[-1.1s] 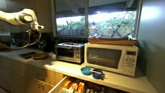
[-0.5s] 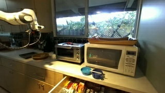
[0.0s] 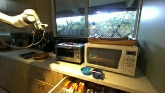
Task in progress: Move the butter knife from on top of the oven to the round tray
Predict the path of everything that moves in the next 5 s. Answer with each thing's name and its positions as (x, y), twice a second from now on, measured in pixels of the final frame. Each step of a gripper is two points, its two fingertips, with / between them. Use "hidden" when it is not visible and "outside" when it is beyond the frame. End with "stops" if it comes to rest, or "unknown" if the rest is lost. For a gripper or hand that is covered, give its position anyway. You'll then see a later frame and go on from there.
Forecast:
butter knife: (64, 44) (64, 44) (64, 44) (64, 44) (64, 44) (64, 44) (64, 44) (64, 44) (64, 44) (60, 42) (54, 37)
gripper: (49, 44)/(46, 44) (59, 41)/(56, 41) (60, 40)/(56, 40) (63, 41)/(60, 40) (65, 41)/(61, 41) (65, 41)/(61, 41) (65, 43)/(62, 43) (64, 44)/(62, 44) (63, 44)/(63, 44) (60, 41)/(60, 41) (48, 36)/(48, 36)

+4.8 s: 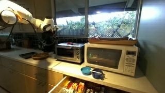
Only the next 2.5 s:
butter knife: (56, 39) (50, 35) (46, 41) (45, 47) (44, 50) (44, 53)
gripper: (54, 38)/(54, 38) (46, 34)/(45, 34) (37, 41)/(36, 40) (45, 46)/(44, 45) (42, 50)/(42, 50) (43, 50)/(40, 49)

